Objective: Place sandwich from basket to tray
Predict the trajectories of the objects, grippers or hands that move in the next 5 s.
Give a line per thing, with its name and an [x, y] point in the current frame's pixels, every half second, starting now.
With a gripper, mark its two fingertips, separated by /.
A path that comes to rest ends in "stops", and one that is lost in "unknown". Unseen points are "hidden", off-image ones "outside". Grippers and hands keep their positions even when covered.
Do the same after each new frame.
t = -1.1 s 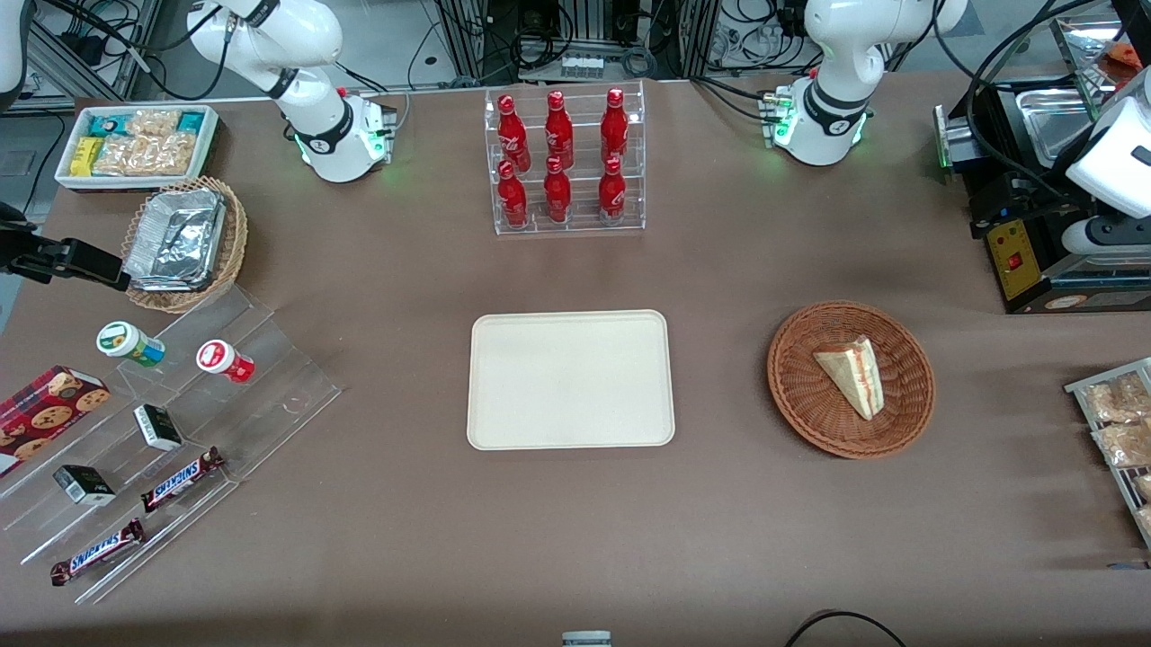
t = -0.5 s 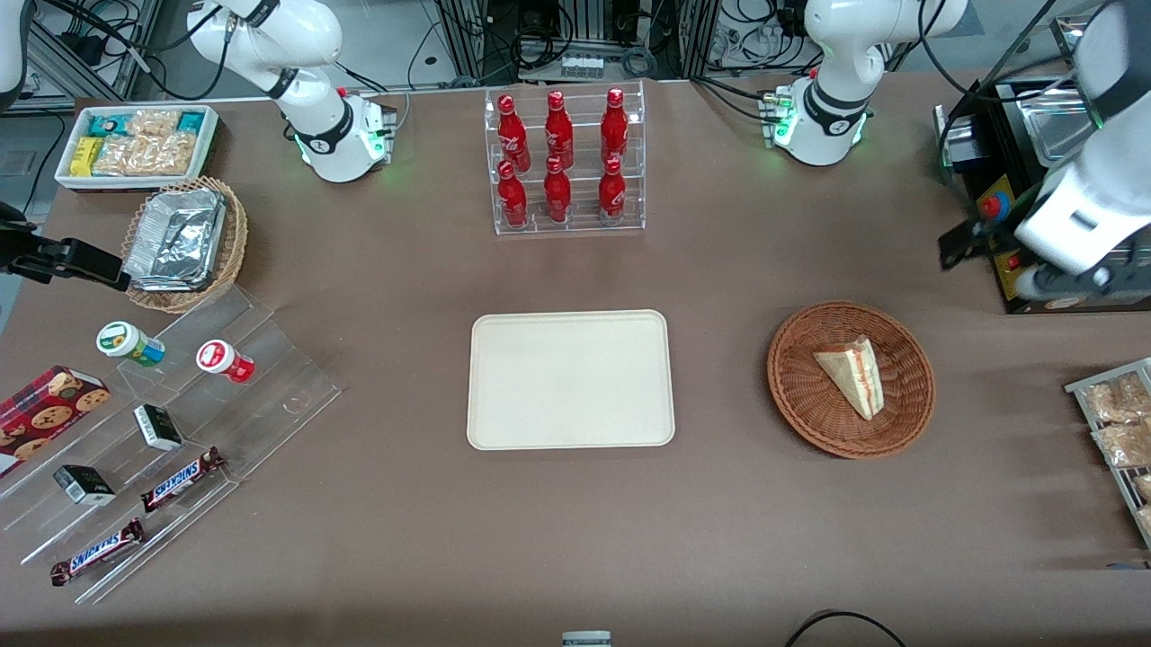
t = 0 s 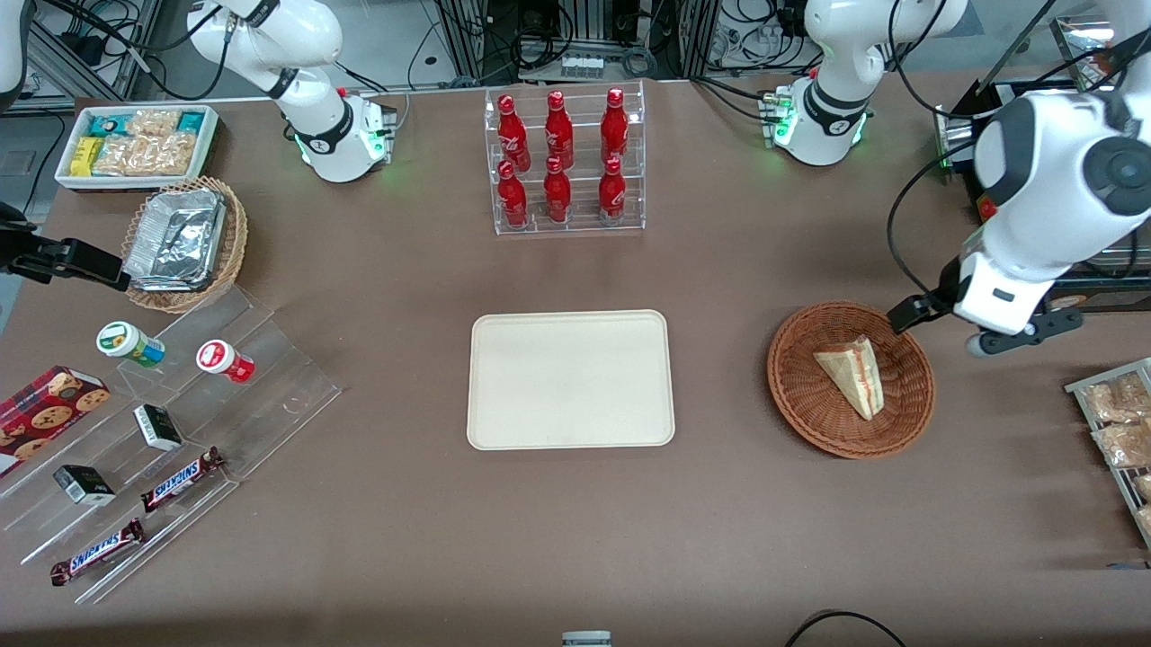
wrapped triangular sandwich: [852, 376] [852, 376] [852, 376] [852, 376] [840, 374] [808, 372] [715, 374] [651, 381] [594, 389] stops
gripper: [897, 329]/[951, 311] [865, 346]/[911, 325] [848, 367]/[888, 343] [835, 370]/[867, 350] [846, 358]/[858, 352] [808, 345]/[817, 342] [716, 341]/[725, 341] [636, 356]/[645, 357] [592, 364]/[601, 365] stops

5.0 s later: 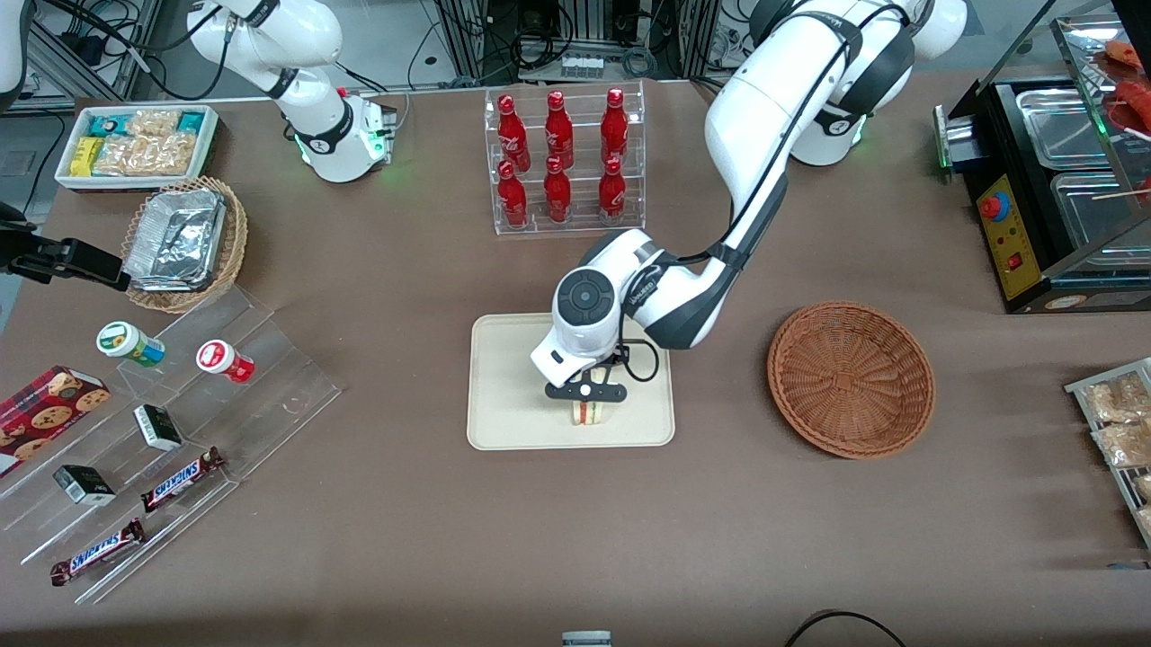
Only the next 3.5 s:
gripper: [586, 365]/[594, 366] [585, 364]/[593, 364] [571, 364]/[608, 365] [575, 383]/[626, 382] [679, 414]/[735, 410] [800, 408]/[860, 405] [863, 337]/[934, 331] [937, 226]/[1015, 216]

